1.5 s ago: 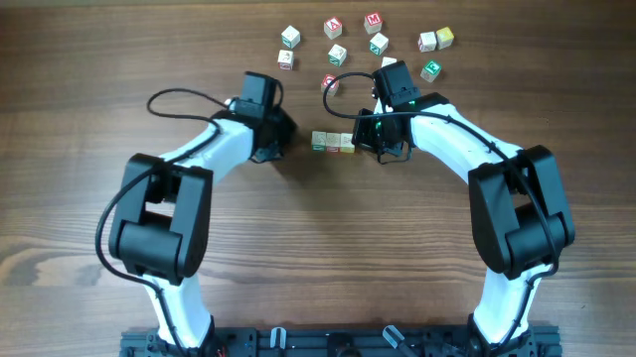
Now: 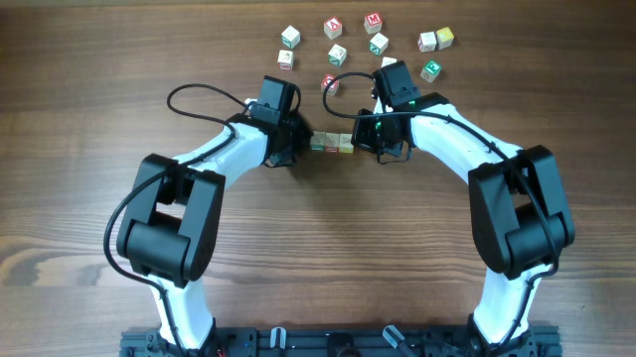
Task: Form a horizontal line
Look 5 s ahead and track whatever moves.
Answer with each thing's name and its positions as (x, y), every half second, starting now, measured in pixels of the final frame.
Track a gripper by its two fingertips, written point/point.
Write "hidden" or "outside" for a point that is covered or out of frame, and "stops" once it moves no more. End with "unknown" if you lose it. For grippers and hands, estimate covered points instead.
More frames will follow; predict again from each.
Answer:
robot's left gripper: (304, 139)/(304, 139) (307, 141)/(307, 141) (307, 142)/(307, 141) (309, 142)/(309, 142) (309, 143)/(309, 142) (309, 143)/(309, 143) (309, 143)/(310, 143) (308, 144)/(308, 144) (290, 152)/(290, 152) (241, 148)/(242, 148) (206, 172)/(207, 172)
robot's right gripper: (358, 142)/(358, 143) (357, 141)/(358, 141) (357, 140)/(357, 140) (357, 139)/(357, 139) (356, 138)/(362, 140) (358, 142)/(365, 145) (370, 145)/(372, 146) (378, 145)/(379, 145) (379, 148)/(380, 148) (385, 134)/(385, 134) (422, 131)/(423, 131)

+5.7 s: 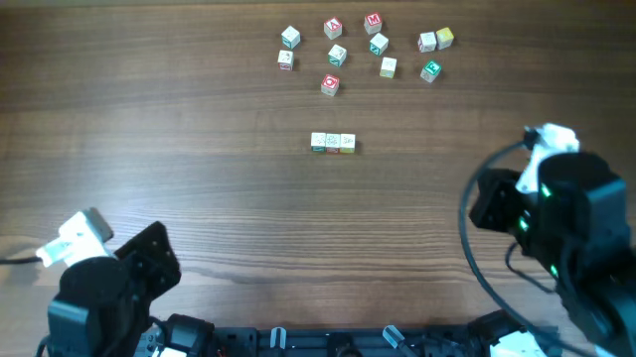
robot's left gripper: (145, 237)/(162, 225) (129, 249)/(177, 215) stops
robot's right gripper: (482, 173)/(482, 173) (518, 207)/(518, 207) (588, 211)/(589, 212) (528, 181)/(562, 220) (543, 189)/(550, 236) (542, 191)/(533, 235) (536, 163)/(541, 180) (515, 167)/(520, 178) (488, 173)/(514, 188) (472, 179)/(520, 183) (475, 178)/(525, 184)

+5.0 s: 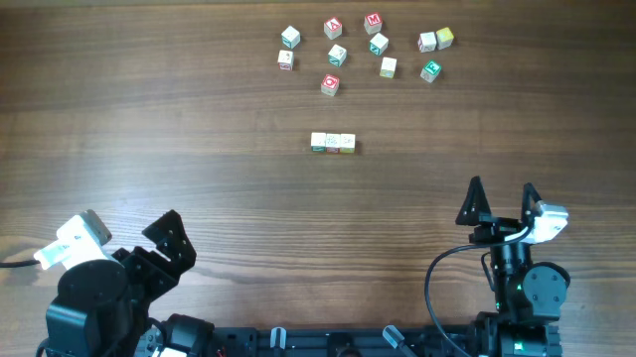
robot's left gripper: (128, 249)/(176, 215) (128, 249)/(176, 215) (128, 249)/(176, 215) (147, 229)/(192, 199) (150, 205)/(197, 190) (157, 194)/(208, 186) stops

